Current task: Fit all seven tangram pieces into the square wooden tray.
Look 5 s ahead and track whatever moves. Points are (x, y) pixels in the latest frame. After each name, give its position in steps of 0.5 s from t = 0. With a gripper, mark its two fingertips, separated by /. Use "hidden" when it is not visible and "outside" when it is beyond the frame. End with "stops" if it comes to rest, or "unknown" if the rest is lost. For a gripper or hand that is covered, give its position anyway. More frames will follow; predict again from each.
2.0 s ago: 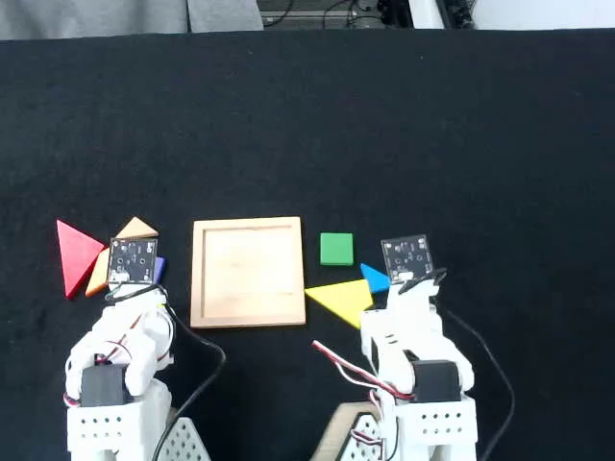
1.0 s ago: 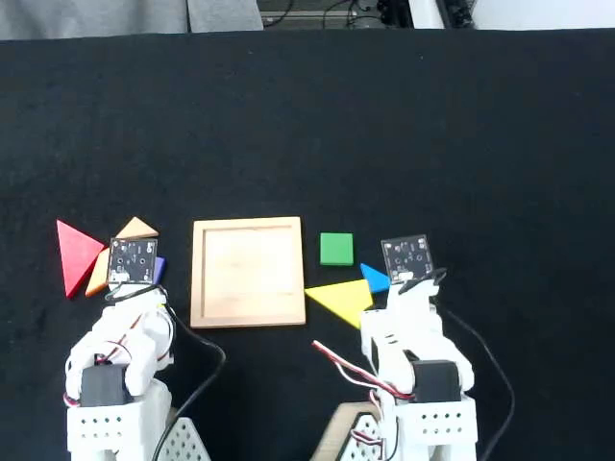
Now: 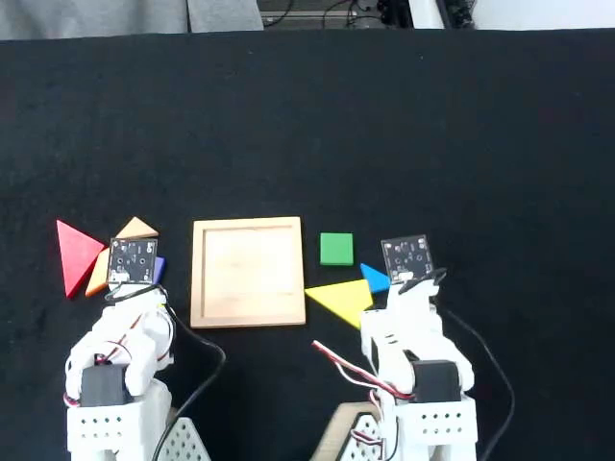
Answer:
left gripper: (140, 303)/(152, 304) (140, 303)/(152, 304) (140, 303)/(152, 304) (140, 303)/(152, 304) (140, 303)/(152, 304) (140, 303)/(152, 304) (140, 303)/(152, 304) (140, 303)/(152, 304) (141, 303)/(153, 304) (134, 288)/(146, 288) (124, 268)/(137, 268)
right gripper: (392, 294)/(402, 293) (392, 294)/(402, 293) (392, 294)/(402, 293) (392, 294)/(402, 293) (392, 294)/(402, 293) (391, 290)/(401, 289) (389, 281)/(398, 280) (384, 219)/(392, 219) (380, 217)/(389, 217) (382, 222)/(390, 222) (384, 225)/(393, 225)

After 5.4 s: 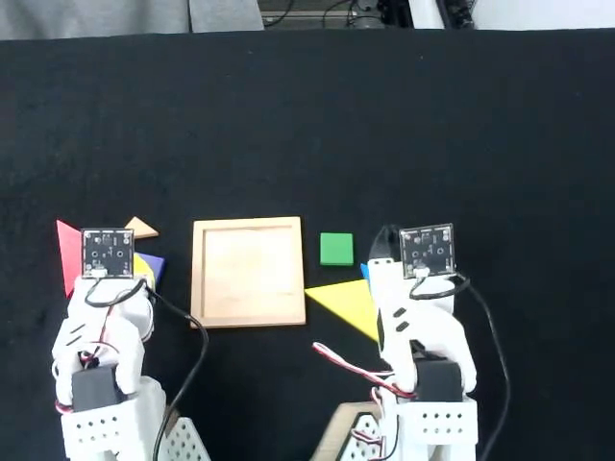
large red triangle: (76, 255) (76, 255) (76, 255) (76, 255) (76, 255) (76, 255) (76, 255) (66, 254) (54, 254) (41, 254) (38, 257)
left gripper: (116, 252)/(130, 252) (80, 242)/(94, 240) (85, 249)/(103, 243) (65, 263)/(103, 262) (56, 255)/(113, 266) (55, 251)/(113, 260) (54, 247)/(113, 254) (45, 246)/(103, 252) (34, 246)/(89, 251) (23, 246)/(76, 250) (21, 248)/(73, 258)

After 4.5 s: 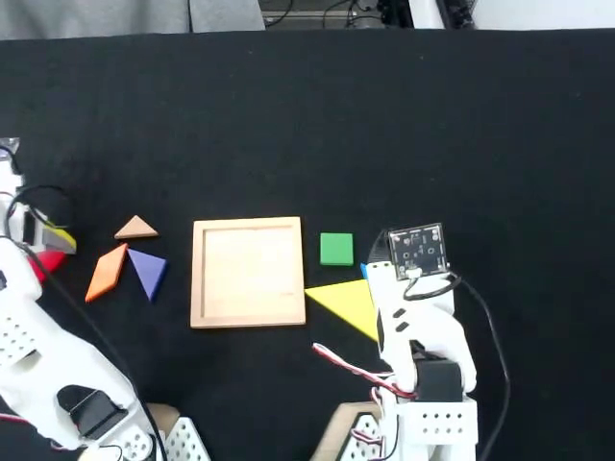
large red triangle: (41, 254) (38, 257) (50, 232) (148, 263) (203, 266) (219, 273) (223, 274) (226, 275) (226, 275) (226, 275) hidden
left gripper: (23, 246)/(76, 250) (21, 248)/(73, 258) (31, 226)/(87, 230) (129, 255)/(194, 258) (184, 259)/(245, 262) (199, 269)/(256, 269) (201, 270)/(258, 270) (201, 270)/(266, 271) (200, 269)/(266, 271) (199, 265)/(263, 270) (213, 280)/(256, 296)

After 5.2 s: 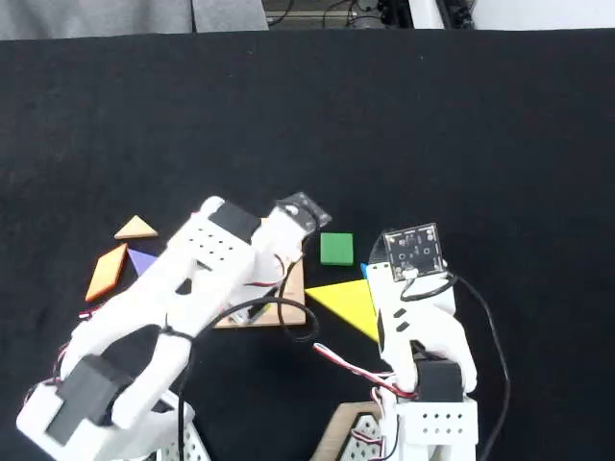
large red triangle: hidden (226, 275) (223, 272) (221, 270) (218, 267) stops
left gripper: (223, 291)/(252, 313) (206, 303)/(217, 311) (176, 267)/(190, 272) (147, 230)/(163, 232) (117, 194)/(135, 193) (208, 259)/(221, 264) (214, 260)/(226, 265) (216, 259)/(228, 264) (200, 245)/(213, 249) (167, 238)/(181, 240) (121, 283)/(133, 280)

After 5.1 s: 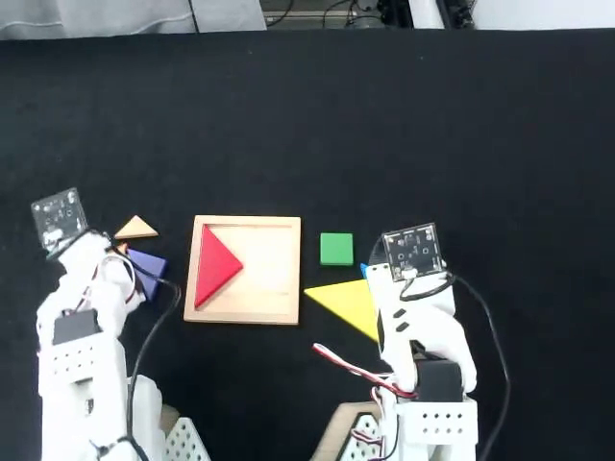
right gripper: (383, 232)/(392, 231) (362, 255)/(371, 252) (341, 278)/(349, 272) (338, 294)/(349, 284) (332, 322)/(355, 302) (341, 324)/(368, 292) (341, 320)/(368, 286) (341, 319)/(368, 283) (341, 319)/(368, 282) (340, 318)/(364, 281) (340, 316)/(362, 280)

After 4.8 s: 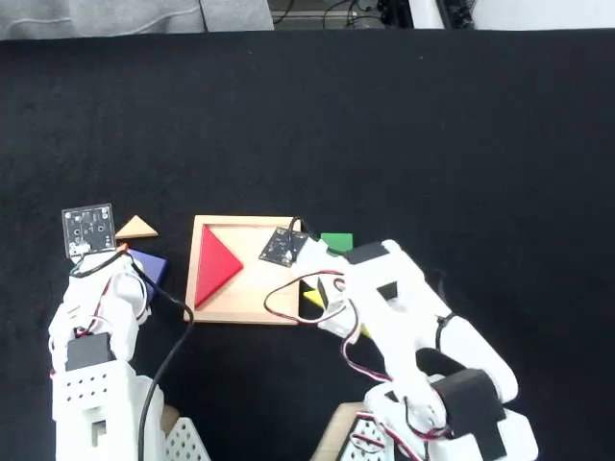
large yellow triangle: (349, 305) (349, 305) (349, 305) (346, 310) (326, 306) (303, 300) (273, 294) (260, 290) (256, 288) (258, 292) (261, 297)
left gripper: (117, 293)/(130, 291) (117, 293)/(130, 291) (117, 293)/(130, 291) (118, 294)/(131, 292) (113, 297)/(126, 295) (107, 302)/(120, 300) (91, 309)/(103, 305) stops
right gripper: (337, 316)/(359, 279) (344, 317)/(367, 281) (341, 318)/(365, 282) (342, 324)/(363, 286) (325, 320)/(342, 281) (303, 314)/(317, 272) (272, 308)/(280, 265) (259, 304)/(264, 261) (255, 303)/(258, 259) (258, 306)/(261, 263) (261, 311)/(265, 268)

